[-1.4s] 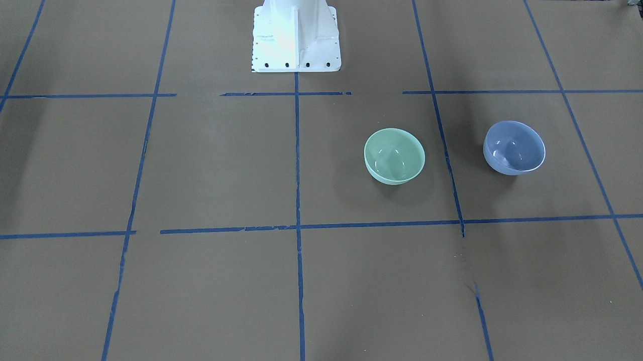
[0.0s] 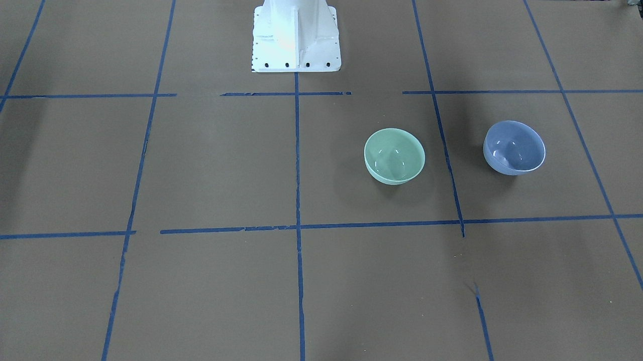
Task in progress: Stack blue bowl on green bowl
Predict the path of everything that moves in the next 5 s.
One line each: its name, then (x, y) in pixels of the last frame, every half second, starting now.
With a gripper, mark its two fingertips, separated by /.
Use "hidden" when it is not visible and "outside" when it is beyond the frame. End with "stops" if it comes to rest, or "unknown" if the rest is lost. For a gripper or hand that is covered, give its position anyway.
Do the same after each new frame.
blue bowl: (514, 147) (514, 147) (514, 147) (514, 147) (514, 147) (516, 145) (534, 124) (552, 102) (527, 94) (454, 101) (411, 117)
robot's left gripper: outside outside/(614, 131) (581, 131)/(552, 133) (557, 139)/(528, 142) (551, 141)/(524, 144) (536, 144)/(529, 145) (535, 130)/(533, 130) (573, 106)/(571, 106) (585, 85)/(583, 85) (483, 87)/(482, 87) (428, 123)/(427, 123)

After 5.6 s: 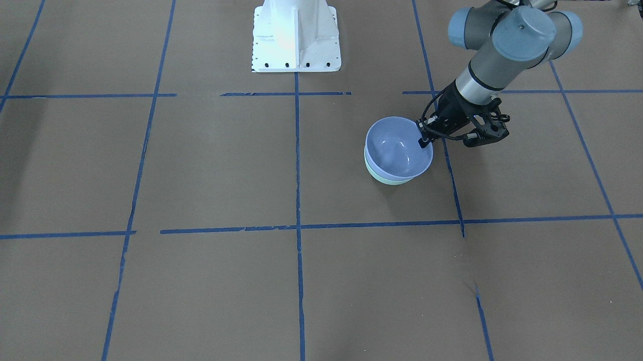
robot's left gripper: (423, 144)/(421, 144) (428, 142)/(427, 142) (427, 138)/(426, 139) (426, 137)/(422, 138) (439, 132)/(411, 135) (481, 136)/(446, 133) (597, 138)/(555, 136) outside/(642, 122) outside stops

